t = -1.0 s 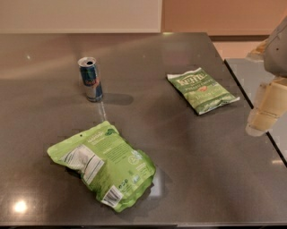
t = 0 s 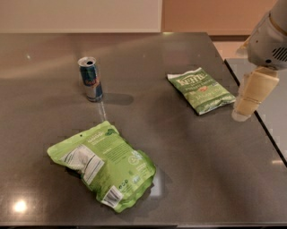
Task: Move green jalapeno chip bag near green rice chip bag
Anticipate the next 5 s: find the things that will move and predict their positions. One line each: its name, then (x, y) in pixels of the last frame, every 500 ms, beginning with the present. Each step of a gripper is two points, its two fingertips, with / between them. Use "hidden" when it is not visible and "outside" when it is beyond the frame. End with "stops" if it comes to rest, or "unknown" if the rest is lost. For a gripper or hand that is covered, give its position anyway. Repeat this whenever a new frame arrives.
green Kettle jalapeno chip bag: (202, 91) (202, 91) (202, 91) (202, 91) (202, 91) (202, 90) (202, 86) (205, 83) (205, 84) (196, 86) (183, 92)
robot gripper: (239, 119)/(237, 53) (227, 113)/(231, 54) (219, 112)/(225, 62) (216, 113)/(223, 66) (214, 113)/(221, 70) (212, 111)/(219, 75) (210, 106)/(215, 83) (212, 98)/(213, 90) (209, 95)/(209, 91) (200, 98)/(200, 94) (190, 105)/(188, 101)

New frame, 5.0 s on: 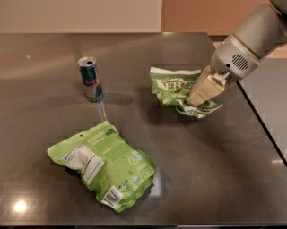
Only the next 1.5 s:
green Kettle jalapeno chip bag: (183, 92) (173, 106) (166, 116) (163, 122)
robot gripper: (190, 105)/(188, 101) (180, 119)/(178, 115) (174, 129)/(172, 125) (170, 135)/(168, 130)

